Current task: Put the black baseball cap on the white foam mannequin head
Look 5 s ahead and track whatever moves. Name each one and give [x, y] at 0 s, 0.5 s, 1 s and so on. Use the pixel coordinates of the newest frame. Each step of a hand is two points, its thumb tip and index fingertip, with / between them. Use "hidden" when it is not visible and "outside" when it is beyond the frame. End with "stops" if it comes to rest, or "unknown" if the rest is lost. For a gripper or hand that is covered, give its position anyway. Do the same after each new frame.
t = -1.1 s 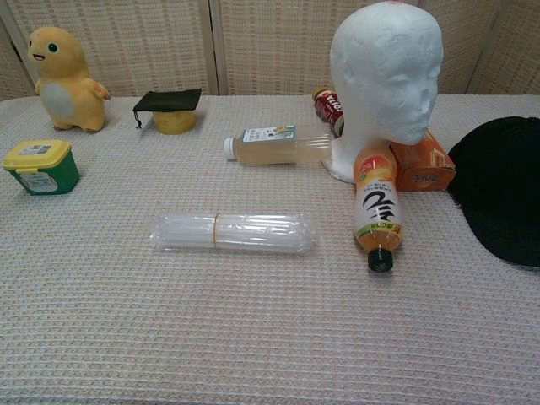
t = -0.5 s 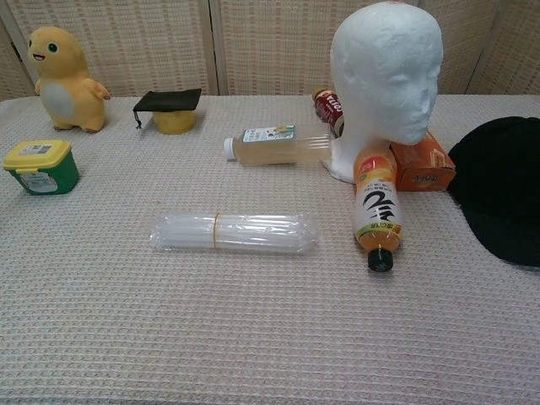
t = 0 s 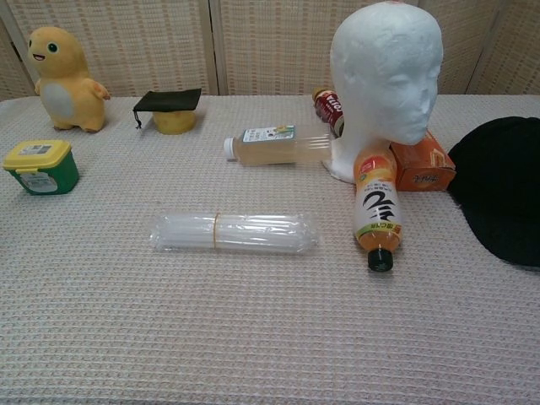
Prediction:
black baseball cap: [518, 187] [518, 187] [519, 187] [518, 183] [516, 172] [516, 173] [512, 164] [507, 154] [510, 135] [509, 111] [497, 50]

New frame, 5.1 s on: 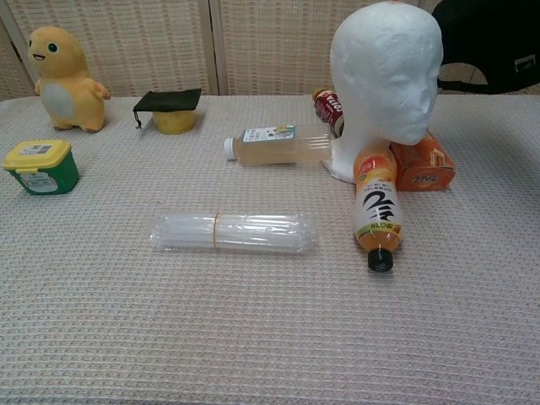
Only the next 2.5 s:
black baseball cap: [494, 36] [400, 3] [391, 21] [392, 39] stops
robot hand: outside outside outside [417, 78]/[434, 20] [474, 115]/[504, 0] outside

